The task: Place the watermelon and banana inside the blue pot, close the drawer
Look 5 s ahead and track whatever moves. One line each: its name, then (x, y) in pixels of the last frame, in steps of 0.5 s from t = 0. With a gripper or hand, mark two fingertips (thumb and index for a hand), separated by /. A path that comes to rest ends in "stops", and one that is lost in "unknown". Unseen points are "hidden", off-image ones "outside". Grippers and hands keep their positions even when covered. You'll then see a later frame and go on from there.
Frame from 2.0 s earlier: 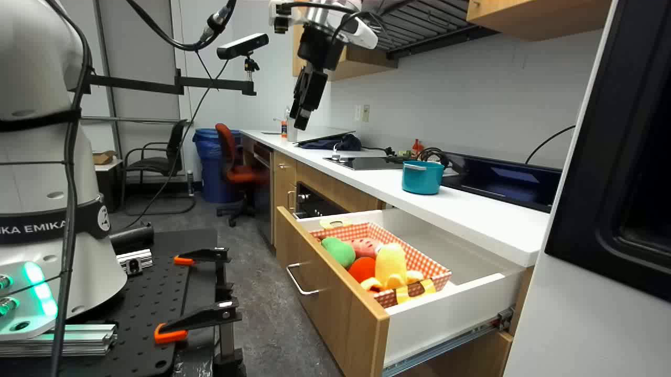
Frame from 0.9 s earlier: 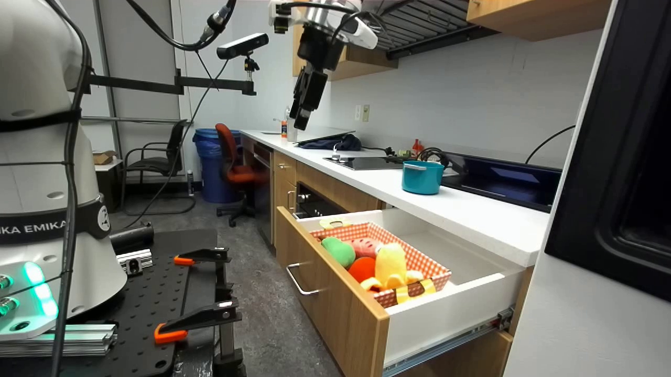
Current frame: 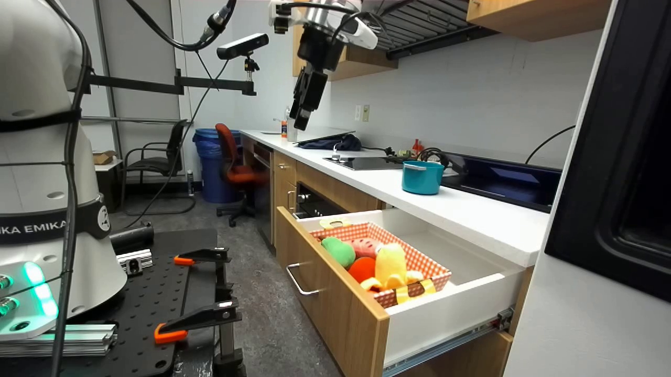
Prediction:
gripper: (299, 129)/(295, 120) (299, 129)/(295, 120) (305, 135)/(300, 126) (333, 156)/(328, 145) (352, 178)/(351, 165) (360, 201)/(362, 186) (365, 219)/(370, 204) (373, 233)/(378, 217) (375, 247)/(380, 230) (369, 261)/(373, 244) (371, 260)/(373, 252)

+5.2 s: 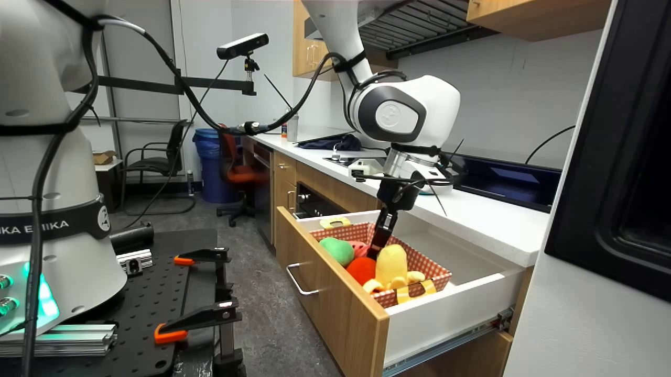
plush watermelon slice: (365, 251) (363, 247) (362, 226) (364, 201) (380, 179) (404, 157) (423, 141) (427, 136) (427, 134) (427, 143) (421, 169)
gripper: (372, 258)/(373, 255) (372, 253)/(372, 252) (369, 227)/(369, 225) (377, 198)/(376, 197) (391, 173)/(390, 173) (416, 144)/(414, 145) (434, 126)/(432, 127) (434, 123)/(432, 125) (433, 121)/(431, 122) (437, 124)/(430, 128) (443, 122)/(424, 131)

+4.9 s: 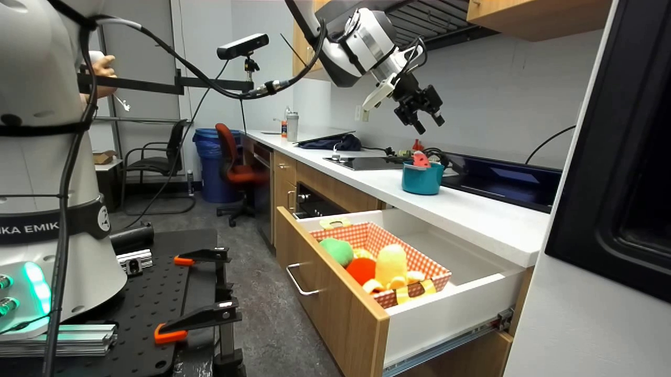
gripper: (442, 123)/(425, 131) (446, 121)/(425, 131) (442, 123)/(421, 134) (436, 124)/(416, 136) (427, 152)/(412, 159) (410, 185)/(405, 185) (391, 216)/(394, 210) (390, 233)/(396, 224) (402, 246)/(407, 236) (397, 261)/(402, 250) (399, 270)/(402, 264)

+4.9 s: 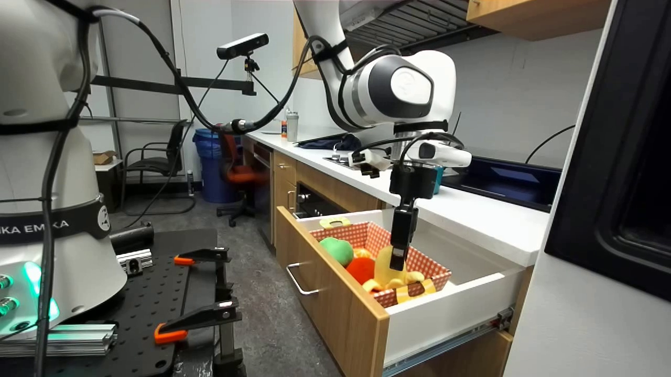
yellow plush banana: (392, 271) (391, 268) (384, 251) (403, 199) (419, 154) (430, 126) (433, 116) (433, 123) (425, 132) (416, 139) (416, 145)
human hand: outside outside outside outside outside outside outside (84, 48)/(94, 46) (86, 47)/(97, 45) (89, 49)/(101, 47) (93, 54)/(107, 53)
gripper: (397, 269)/(401, 262) (401, 266)/(402, 264) (392, 240)/(392, 240) (408, 186)/(407, 187) (420, 138)/(418, 140) (427, 108)/(425, 110) (430, 103)/(428, 105) (431, 111)/(429, 112) (425, 120)/(423, 121) (412, 128)/(410, 129) (416, 130)/(413, 131)

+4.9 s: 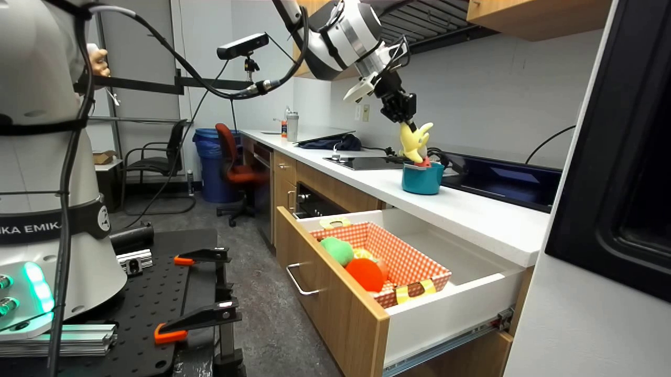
gripper: (414, 130)/(412, 131) (424, 131)/(411, 134) (430, 130)/(409, 134) (425, 131)/(404, 135) (415, 136)/(394, 142) (416, 150)/(395, 158) (409, 176)/(389, 183) (387, 188)/(370, 194) (352, 199)/(344, 202) (314, 215)/(313, 215) (294, 230)/(294, 230)

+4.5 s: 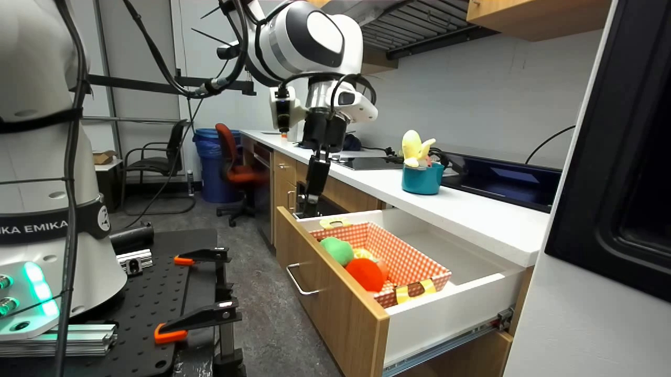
wooden drawer with white interior: (386, 285) (386, 285) (386, 285) (386, 285) (388, 284) (400, 281) (417, 275) (430, 272) (441, 268) (453, 263) (459, 261)
gripper: (312, 216)/(311, 216) (293, 231)/(293, 231) (292, 244)/(292, 244) (298, 261)/(298, 261) (312, 269)/(312, 269) (331, 262)/(331, 262) (365, 253)/(365, 252) (385, 263)/(385, 263) (411, 260)/(411, 260) (431, 245)/(431, 245) (439, 233)/(438, 233)

